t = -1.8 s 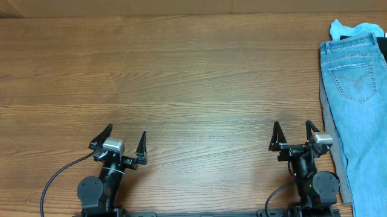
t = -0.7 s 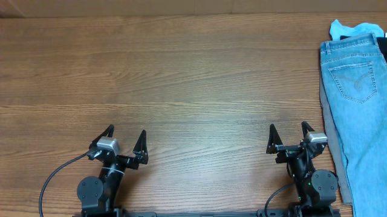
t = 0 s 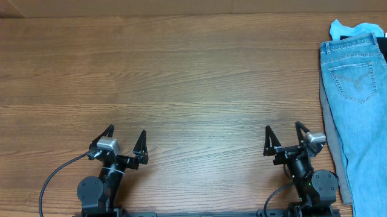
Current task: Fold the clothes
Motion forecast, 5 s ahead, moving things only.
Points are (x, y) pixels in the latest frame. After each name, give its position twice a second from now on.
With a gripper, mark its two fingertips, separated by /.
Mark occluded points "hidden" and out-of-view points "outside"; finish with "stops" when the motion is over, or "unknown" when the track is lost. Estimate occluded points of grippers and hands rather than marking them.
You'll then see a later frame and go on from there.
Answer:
robot's right gripper: (266, 128)/(294, 123) (259, 142)/(275, 122) (281, 88)/(313, 81) (270, 46)/(301, 48) (308, 45)/(339, 48) (310, 61)/(336, 61) (313, 65)/(335, 65) (319, 64)/(333, 66) (326, 65)/(331, 66) (333, 62)/(334, 62) (340, 55)/(344, 56)

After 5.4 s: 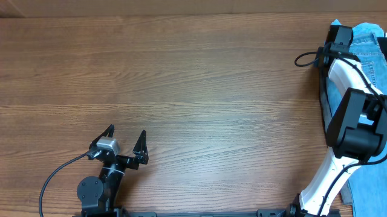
blue jeans: (362, 118) (362, 118) (362, 118) (362, 118) (362, 118) (362, 118) (362, 117) (367, 114) (342, 114) (273, 120) (224, 122)
robot's right gripper: (332, 60)/(337, 61) (325, 65)/(336, 67) (324, 68)/(336, 70) (330, 68)/(334, 69) (327, 68)/(335, 69) (332, 68)/(333, 68) (332, 67)/(333, 68) (341, 57)/(342, 57) (314, 18)/(316, 18) (190, 26)/(191, 26) (112, 78)/(119, 76)

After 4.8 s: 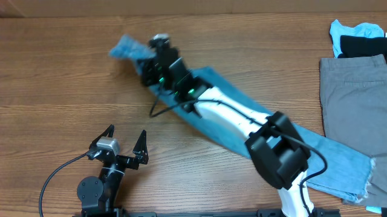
blue jeans: (235, 120) (209, 125) (198, 127) stops
robot's left gripper: (114, 126)/(143, 131) (114, 126)/(143, 131) (114, 126)/(143, 131) (114, 126)/(143, 131) (115, 126)/(144, 131) (123, 120)/(151, 134) (115, 104)/(144, 106) (95, 107)/(119, 95) (87, 125)/(107, 107) (88, 129)/(108, 112) (88, 120)/(104, 105)
robot's right gripper: (139, 63)/(140, 63) (118, 68)/(144, 63) (206, 44)/(237, 50) (270, 56)/(302, 70) (292, 56)/(323, 74) stops

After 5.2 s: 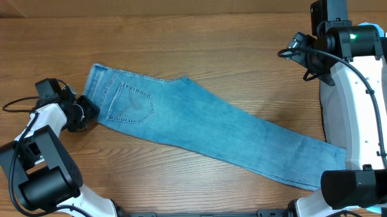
blue jeans: (201, 124) (189, 123) (169, 122) (148, 122) (148, 122) (148, 122) (148, 122) (148, 122) (148, 122) (144, 117) (144, 115)
robot's left gripper: (92, 116)/(99, 109) (89, 110)/(89, 110) (39, 135)/(39, 135) (38, 146)/(45, 122) (30, 137)/(38, 111) (74, 101)/(89, 79) (135, 112)/(164, 106) (144, 124)/(176, 123) (145, 127)/(176, 127) (146, 124)/(177, 123) (146, 121)/(177, 120)
robot's right gripper: (293, 56)/(323, 74) (293, 56)/(323, 74) (293, 56)/(323, 74) (293, 56)/(323, 74) (293, 56)/(323, 74) (293, 56)/(323, 74) (288, 68)/(320, 85) (284, 118)/(285, 118) (265, 138)/(265, 138) (260, 121)/(260, 121) (269, 110)/(279, 120)

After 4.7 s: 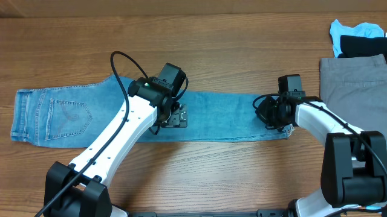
blue jeans: (142, 115) (145, 115) (146, 115) (149, 115) (155, 114) (153, 114) (144, 114) (139, 115) stops
robot's left gripper: (147, 122)/(178, 121) (146, 121)/(177, 120) (145, 122)/(176, 122) (146, 122)/(176, 121) (146, 121)/(177, 121) (156, 120)/(185, 119) (145, 123)/(174, 119) (143, 125)/(173, 121) (143, 126)/(173, 122) (143, 126)/(173, 122) (142, 129)/(172, 126)
robot's right gripper: (260, 116)/(260, 117) (274, 107)/(296, 125) (278, 115)/(303, 127) (280, 124)/(281, 124) (296, 120)/(296, 120) (268, 109)/(269, 109) (229, 110)/(229, 110) (210, 116)/(211, 116) (202, 115)/(226, 122) (243, 105)/(243, 105) (237, 108)/(238, 109)

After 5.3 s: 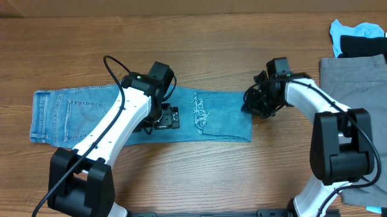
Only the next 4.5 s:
blue jeans: (138, 115) (138, 115) (139, 116) (139, 116) (138, 116) (142, 118) (156, 118) (160, 117) (151, 117) (146, 117)
robot's right gripper: (242, 110)/(245, 111) (237, 127)/(242, 129) (240, 131)/(251, 137) (243, 114)/(268, 122) (241, 117)/(256, 123) (245, 127)/(245, 127) (273, 124)/(273, 124) (253, 113)/(253, 113) (220, 108)/(220, 108) (196, 116)/(196, 116)

